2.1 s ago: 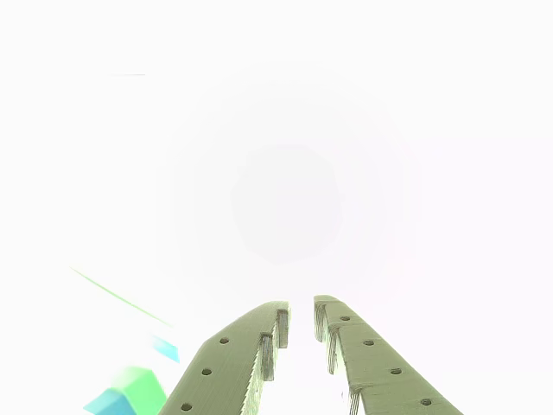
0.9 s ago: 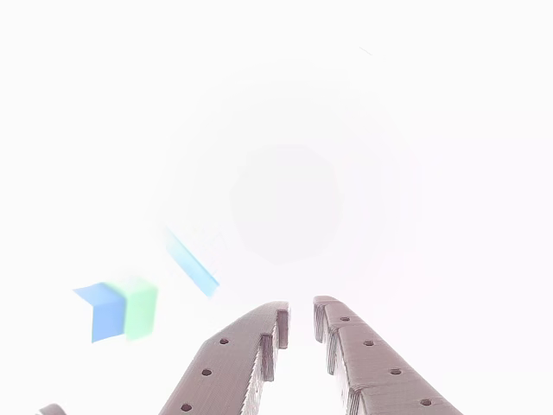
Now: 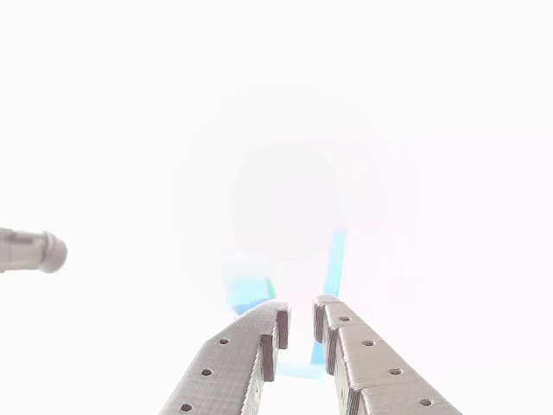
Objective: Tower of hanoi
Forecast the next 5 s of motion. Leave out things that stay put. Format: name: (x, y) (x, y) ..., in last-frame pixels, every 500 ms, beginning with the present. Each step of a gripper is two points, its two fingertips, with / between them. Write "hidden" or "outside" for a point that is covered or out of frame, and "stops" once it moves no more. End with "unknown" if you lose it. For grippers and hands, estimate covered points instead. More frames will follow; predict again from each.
orange square block: (515, 323) (528, 300) (540, 291) hidden hidden hidden hidden (498, 325) (376, 251) (253, 203) (198, 215)
small blue cube: (251, 292) (240, 222) (208, 216) (191, 254) (185, 291) (175, 311) (141, 328) (106, 329) (52, 331) (2, 345) hidden
gray robot gripper: (284, 305)/(319, 300) (247, 304)/(319, 300) (70, 320)/(319, 300) (15, 340)/(319, 300) (0, 362)/(319, 300) (0, 376)/(319, 300) (38, 352)/(319, 300) (170, 310)/(319, 300) (273, 305)/(319, 300) (207, 303)/(319, 300) (102, 308)/(319, 300)

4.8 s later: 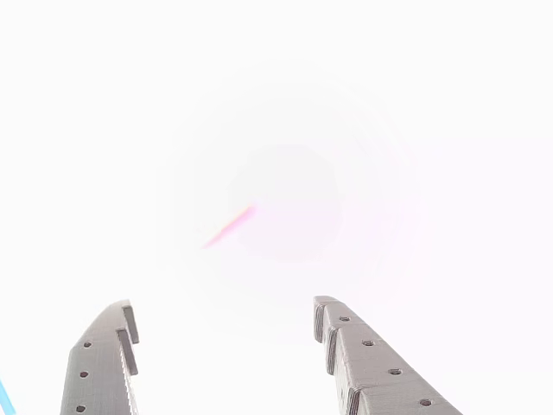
orange square block: (210, 197) (179, 242) (169, 262) (164, 276) (173, 296) (187, 319) (197, 322) (207, 325) (217, 329) (223, 316) (229, 304)
gray robot gripper: (126, 303)/(319, 300) (65, 314)/(319, 300) (32, 341)/(319, 300) (5, 371)/(319, 300) (0, 377)/(319, 300) (0, 377)/(319, 300) (0, 377)/(319, 300) (0, 377)/(319, 300) (0, 377)/(319, 300) (53, 350)/(319, 300) (106, 324)/(319, 299)

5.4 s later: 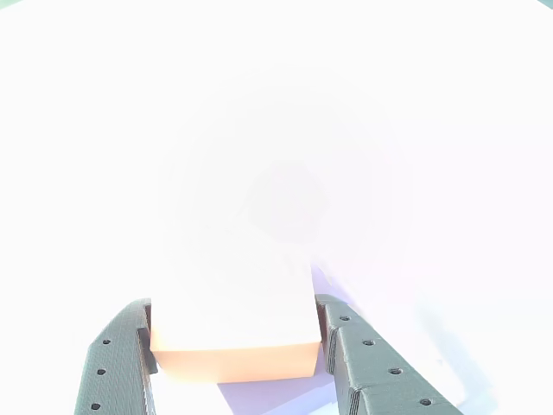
orange square block: (234, 294) (234, 294) (234, 293) (235, 292) (235, 291) (235, 291) (235, 291) (234, 309) (233, 327) (240, 335) (250, 316)
small blue cube: hidden hidden hidden hidden (37, 250) (0, 304) hidden hidden hidden hidden (15, 312)
gray robot gripper: (148, 303)/(319, 299) (148, 303)/(319, 300) (148, 302)/(319, 300) (148, 302)/(319, 300) (148, 302)/(320, 300) (148, 302)/(320, 300) (148, 303)/(320, 300) (114, 306)/(319, 300) (79, 310)/(319, 300) (103, 307)/(319, 300) (144, 304)/(319, 300)

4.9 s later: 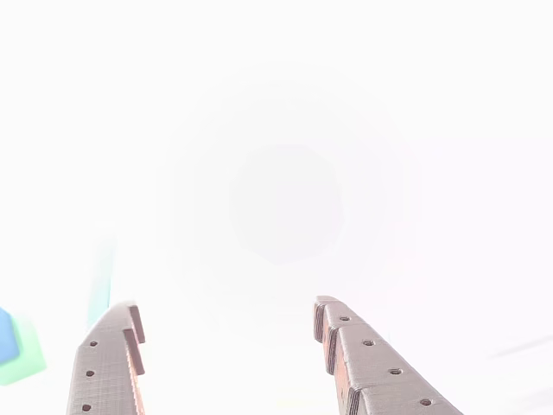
orange square block: (246, 341) (263, 220) (291, 164) (328, 152) (363, 188) (397, 258) (411, 309) (410, 348) (490, 357) (525, 393) (543, 405)
small blue cube: (0, 337) (73, 212) (129, 145) (173, 117) (189, 144) (188, 208) (176, 259) (157, 301) (200, 286) (210, 318) (219, 325)
gray robot gripper: (133, 304)/(319, 300) (189, 302)/(319, 300) (186, 302)/(319, 300) (143, 304)/(319, 300) (88, 313)/(319, 300) (26, 329)/(319, 300) (1, 340)/(319, 300) (0, 349)/(319, 300) stops

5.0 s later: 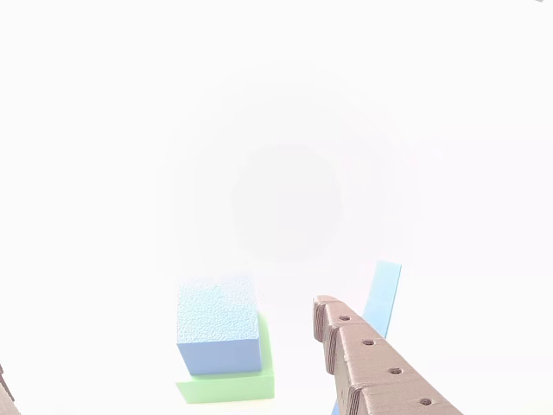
small blue cube: (219, 325) (215, 337) (236, 332) (257, 326) (265, 326) (265, 323) (268, 323) (270, 323) (270, 325) (270, 329) (270, 333)
gray robot gripper: (0, 349)/(319, 300) (0, 349)/(319, 300) (0, 349)/(319, 300) (0, 349)/(319, 300) (0, 349)/(319, 300) (0, 349)/(319, 300) (43, 332)/(319, 300) (86, 315)/(319, 300) (128, 308)/(319, 300) (169, 305)/(319, 300) (210, 302)/(319, 300)

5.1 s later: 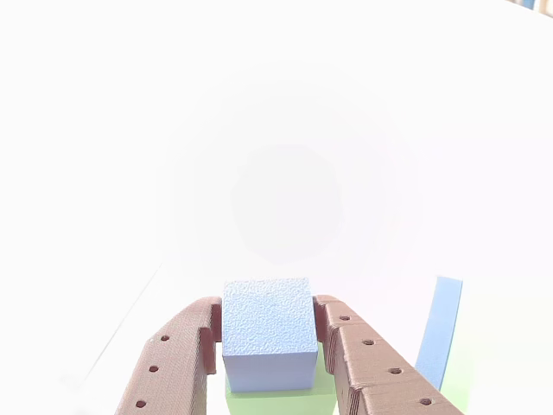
orange square block: hidden hidden hidden (434, 367) (329, 307) (202, 298) (117, 339) (53, 383) hidden hidden hidden

